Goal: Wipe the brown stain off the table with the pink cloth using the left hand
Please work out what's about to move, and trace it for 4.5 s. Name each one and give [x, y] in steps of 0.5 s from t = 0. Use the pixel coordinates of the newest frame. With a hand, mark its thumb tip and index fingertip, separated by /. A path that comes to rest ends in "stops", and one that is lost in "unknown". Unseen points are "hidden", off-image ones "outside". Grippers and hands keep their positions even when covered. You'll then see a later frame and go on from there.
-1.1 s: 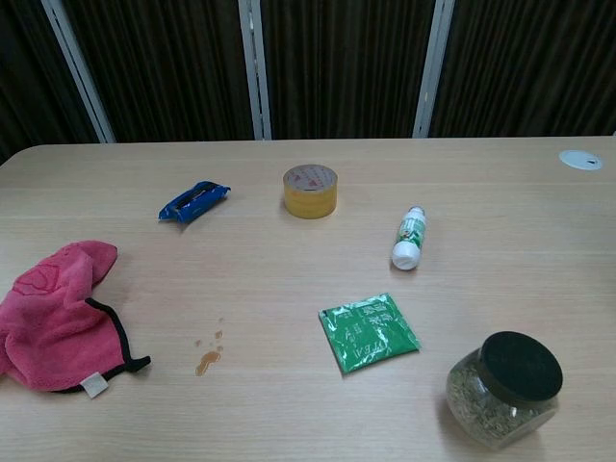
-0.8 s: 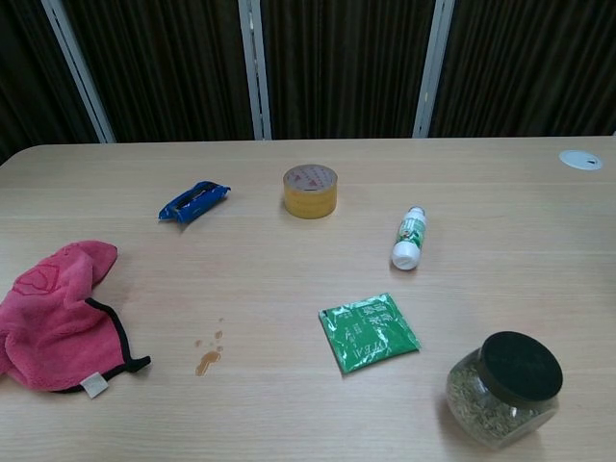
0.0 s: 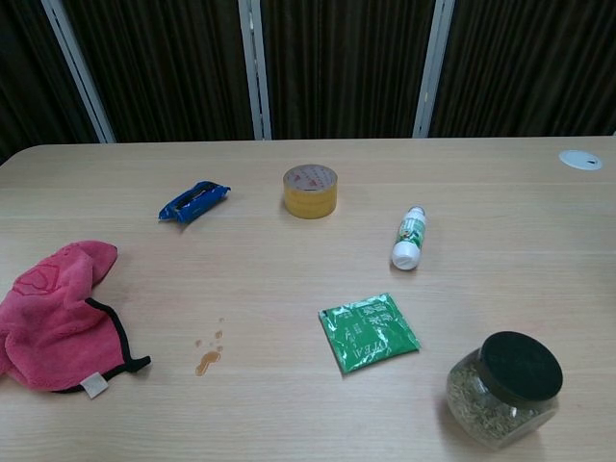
pink cloth with black trim: [60, 322] [60, 322] [60, 323] [67, 325] [98, 327] [182, 328] [206, 367] [180, 367] [97, 319] [74, 259]
left robot hand: outside [0, 284]/[15, 227] [6, 299]/[80, 234] [37, 314]/[95, 257] [87, 293]/[97, 262] [175, 294]/[179, 260] [216, 358]/[218, 323] [185, 367]/[187, 335] [95, 306]/[92, 277] [50, 239]/[44, 210]

